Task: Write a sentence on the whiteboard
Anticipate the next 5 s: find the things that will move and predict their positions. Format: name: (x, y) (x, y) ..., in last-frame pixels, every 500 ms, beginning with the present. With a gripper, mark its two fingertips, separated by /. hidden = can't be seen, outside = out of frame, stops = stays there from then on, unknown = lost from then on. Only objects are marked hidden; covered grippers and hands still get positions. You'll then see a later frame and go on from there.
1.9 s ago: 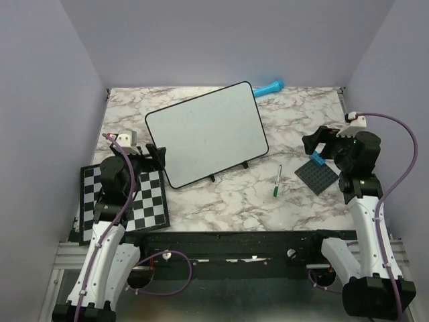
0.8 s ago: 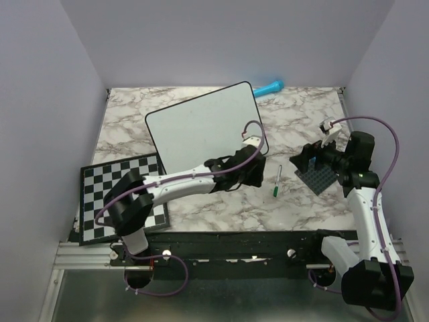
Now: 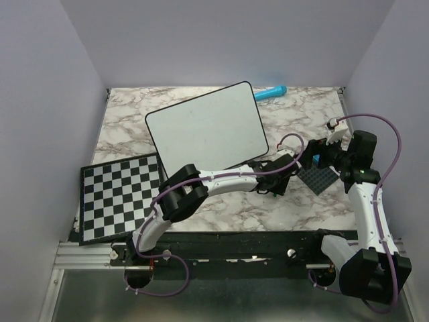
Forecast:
white marker pen: hidden hidden hidden hidden (261, 189) (262, 186) (262, 186) (262, 186) (260, 187) (256, 181) (253, 181)
green marker cap: (276, 192) hidden hidden hidden hidden hidden hidden hidden (248, 191) (243, 185) (240, 184)
robot's left gripper: (273, 186)/(282, 189) (273, 189)/(279, 191) (270, 191)/(270, 191) (245, 195)/(245, 195) (245, 197)/(245, 197) (249, 194)/(249, 194) (251, 193)/(251, 193) (250, 193)/(250, 193) (238, 174)/(246, 187) (226, 170)/(238, 183) (237, 180)/(243, 192)
robot's right gripper: (296, 155)/(315, 150) (296, 156)/(315, 150) (296, 156)/(314, 151) (282, 184)/(288, 168) (276, 188)/(274, 170) (270, 191)/(267, 177) (266, 189)/(265, 182) (264, 188)/(264, 187) (264, 186)/(264, 184) (261, 179)/(261, 177) (258, 181)/(258, 179)

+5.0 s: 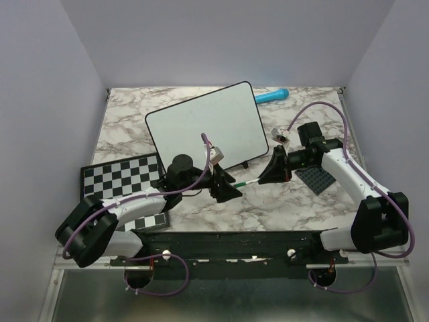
white marker pen: (253, 181) (253, 182) (257, 178) (251, 180) (249, 181) (248, 183) (247, 184) (247, 184) (248, 183) (244, 183) (257, 173)
green marker cap: (240, 184) (240, 185) (239, 182) (236, 180) (235, 180) (234, 182) (233, 182) (233, 182) (234, 182) (223, 179) hidden
robot's left gripper: (236, 180)/(243, 192) (244, 185)/(245, 189) (242, 185)/(242, 185) (238, 182)/(238, 182) (236, 183)/(236, 183) (234, 184)/(234, 184) (234, 184)/(234, 184) (235, 184)/(235, 184) (235, 184)/(235, 184) (225, 181)/(225, 181) (215, 182)/(215, 182)
robot's right gripper: (258, 181)/(258, 179) (257, 182)/(257, 180) (260, 192)/(255, 177) (257, 193)/(252, 180) (250, 191)/(248, 186) (247, 189)/(247, 189) (246, 189)/(246, 189) (247, 191)/(246, 188) (246, 189)/(246, 189) (248, 189)/(248, 189) (267, 174)/(267, 174)

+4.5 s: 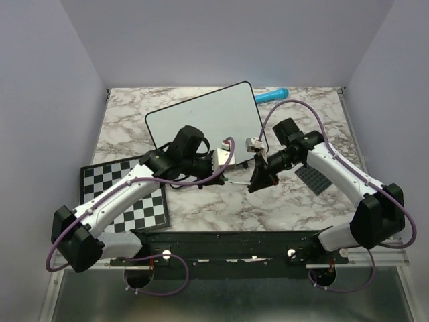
white marker pen: (244, 183) (257, 173) (270, 163) (280, 154) (281, 154) (288, 149) (290, 148) (285, 153) (279, 159) (269, 164) (267, 166)
green marker cap: (223, 179) hidden hidden hidden hidden hidden (263, 187) stops
robot's left gripper: (225, 181)/(225, 181) (215, 183)/(215, 183) (238, 193)/(238, 193) (244, 190)/(244, 190) (248, 189)/(249, 190) (261, 183)/(268, 186) (244, 170)/(257, 175) (145, 127)/(162, 126) (140, 133)/(153, 129) (145, 129)/(156, 127) (151, 120)/(157, 119)
robot's right gripper: (248, 189)/(248, 189) (267, 174)/(267, 174) (275, 165)/(275, 164) (279, 160)/(279, 160) (280, 160)/(280, 160) (290, 155)/(290, 155) (289, 155)/(290, 155) (285, 160)/(285, 160) (278, 164)/(279, 164) (267, 169)/(267, 169) (267, 171)/(267, 171)

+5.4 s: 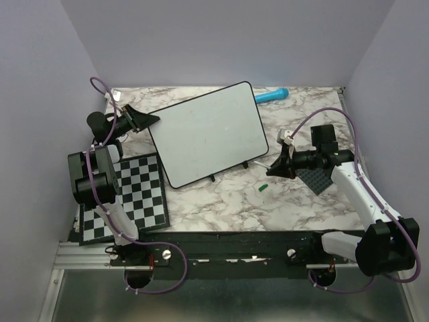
black-framed whiteboard: (206, 134) (206, 134) (207, 133) (208, 128) (219, 127) (229, 140) (234, 149) (237, 152) (239, 152) stops
white marker pen: (267, 166) (267, 166) (267, 166) (268, 166) (270, 163) (271, 162) (260, 165) (251, 164) (249, 160) (243, 157) (235, 155)
robot's left gripper: (156, 116)/(158, 116) (158, 124)/(161, 124) (166, 130)/(166, 130) (165, 123)/(165, 123) (179, 119)/(179, 119) (192, 140)/(192, 140) (198, 148)/(198, 148) (199, 150)/(199, 150) (202, 150)/(202, 150) stops
robot's right gripper: (267, 171)/(267, 171) (267, 171)/(267, 171) (267, 171)/(267, 171) (268, 171)/(268, 170) (272, 164)/(272, 163) (274, 167)/(274, 167) (266, 169)/(266, 168) (250, 166)/(250, 166) (252, 165)/(252, 165) (246, 162)/(246, 162) (238, 161)/(238, 161)

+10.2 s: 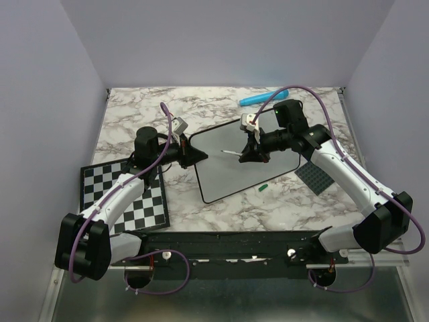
white marker pen: (236, 154) (236, 154) (236, 154) (236, 153) (237, 154) (238, 157) (239, 161) (240, 163) (240, 162) (246, 163) (245, 162)
robot's right gripper: (239, 158)/(239, 158) (239, 158)/(239, 158) (239, 158)/(239, 158) (240, 158)/(240, 157) (240, 158)/(240, 158) (238, 165)/(238, 165) (240, 165)/(240, 165) (244, 168)/(244, 167) (244, 167)/(244, 166) (249, 168)/(249, 167) (249, 166)/(249, 165)

